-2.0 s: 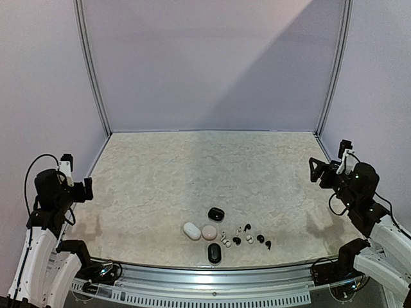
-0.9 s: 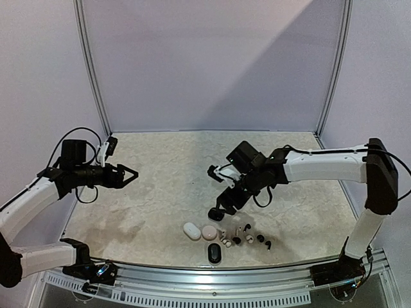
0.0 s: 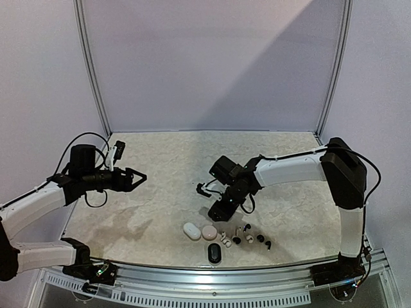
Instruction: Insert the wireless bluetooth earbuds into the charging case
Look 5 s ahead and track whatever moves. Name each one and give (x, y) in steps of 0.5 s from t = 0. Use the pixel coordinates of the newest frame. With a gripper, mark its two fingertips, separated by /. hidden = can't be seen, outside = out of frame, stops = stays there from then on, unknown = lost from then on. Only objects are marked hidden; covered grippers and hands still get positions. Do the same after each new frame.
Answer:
glossy black charging case: (216, 214) (210, 196) (190, 148) (190, 140) (191, 145) (187, 150) (185, 154) (183, 155) (184, 157) (185, 158) (186, 162)
robot's left gripper: (133, 176)/(146, 177) (143, 174)/(152, 173) (179, 137)/(183, 136) (192, 140)/(194, 140) (191, 145)/(193, 146) (184, 151)/(185, 154) (184, 153)/(184, 157) (183, 155)/(183, 159) (183, 156)/(183, 161) (183, 157)/(182, 171) (181, 164)/(181, 169)
robot's right gripper: (214, 219)/(220, 212) (210, 198)/(215, 188) (188, 151)/(194, 137) (190, 149)/(196, 135) (188, 158)/(198, 130) (198, 171)/(200, 156) (191, 163)/(191, 158) (190, 164)/(190, 160) (187, 159)/(187, 155) (188, 161)/(189, 157) (190, 164)/(190, 160)

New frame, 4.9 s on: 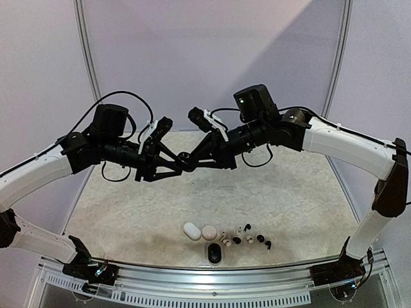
glossy black charging case: (186, 162) (186, 162) (184, 162) (186, 167) (184, 169) (184, 168) (185, 170) (188, 176) (189, 180) (191, 176) (192, 172)
robot's left gripper: (181, 163)/(181, 171) (181, 164)/(181, 169) (177, 164)/(177, 169) (178, 171)/(178, 176) (178, 172)/(179, 176) (178, 170)/(179, 173) (180, 172)/(181, 176) (182, 182)/(182, 187) (183, 183)/(183, 189) (184, 179)/(185, 185) (185, 176)/(186, 181)
robot's right gripper: (190, 163)/(190, 159) (190, 165)/(191, 158) (188, 161)/(190, 153) (190, 156)/(192, 149) (214, 126)/(220, 123) (201, 171)/(210, 155) (190, 174)/(197, 156) (191, 175)/(198, 157) (191, 176)/(198, 159) (191, 169)/(197, 151) (196, 154)/(201, 139)

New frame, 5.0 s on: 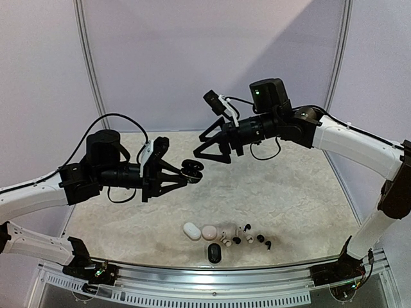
glossy black charging case: (192, 172) (191, 169) (188, 169) (188, 170) (187, 171) (187, 170) (187, 166) (188, 151) (197, 140) (200, 137) (201, 138)
black stemmed earbud: (268, 244) (268, 244) (268, 244) (268, 244) (268, 244) (269, 243) (267, 236) (252, 189) (232, 135) (218, 124) (211, 131)
robot's left gripper: (185, 176)/(186, 181) (184, 173)/(185, 178) (182, 173)/(183, 178) (182, 174)/(183, 179) (182, 175)/(183, 180) (182, 175)/(183, 180) (182, 174)/(183, 179) (181, 156)/(182, 161) (191, 140)/(193, 146) (195, 141)/(197, 147) (195, 142)/(197, 147)
robot's right gripper: (196, 154)/(201, 139) (248, 161)/(270, 158) (274, 223)/(291, 220) (266, 236)/(277, 235) (265, 241)/(274, 240) (266, 245)/(272, 244) (267, 243)/(271, 242) (252, 190)/(256, 189) (245, 112)/(248, 109) (216, 125)/(217, 120) (210, 132)/(212, 126)

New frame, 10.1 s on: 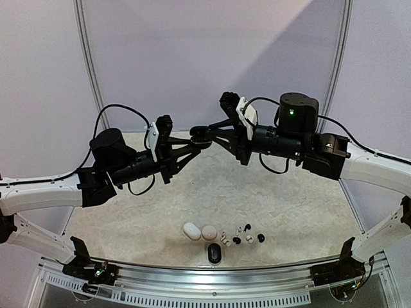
black stemmed earbud: (206, 135) (205, 135) (205, 136) (204, 136) (204, 137) (203, 136) (203, 136) (202, 136) (201, 137) stops
robot's right gripper: (207, 134)/(210, 129) (206, 134)/(209, 128) (206, 135)/(209, 128) (205, 136)/(208, 129) (205, 137)/(208, 131) (204, 135)/(208, 128) (202, 134)/(207, 125) (201, 136)/(207, 126) (210, 124)/(216, 115) (242, 117)/(253, 115) (242, 204)/(253, 201)

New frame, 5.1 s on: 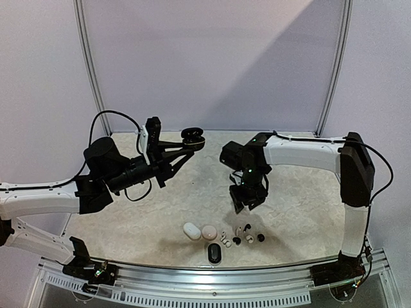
glossy black charging case: (193, 140) (193, 140) (193, 140) (193, 140) (193, 140) (193, 140) (193, 141) (193, 141) (193, 141) (193, 137) (192, 126)
black stemmed earbud: (198, 139) (198, 139) (198, 139) (198, 139) (198, 139) (198, 139) (198, 140) (198, 140) (198, 140) (198, 136) (197, 125)
black stemmed earbud: (247, 227) (248, 227) (250, 228) (251, 228) (254, 228) (254, 228) (254, 228) (254, 228) (254, 228) (248, 198) (234, 130)
robot's left gripper: (188, 145)/(191, 149) (188, 145)/(191, 149) (188, 145)/(191, 149) (188, 145)/(191, 149) (188, 145)/(191, 149) (188, 145)/(191, 149) (188, 146)/(191, 151) (188, 146)/(191, 151) (188, 146)/(191, 151) (188, 146)/(191, 150) (187, 135)/(191, 140)
robot's right gripper: (238, 211)/(250, 208) (239, 225)/(252, 221) (247, 225)/(258, 221) (249, 228)/(261, 223) (251, 228)/(262, 223) (248, 228)/(257, 225) (251, 230)/(258, 227) (251, 229)/(258, 227) (252, 228)/(256, 227) (247, 210)/(251, 209) (239, 113)/(243, 113)

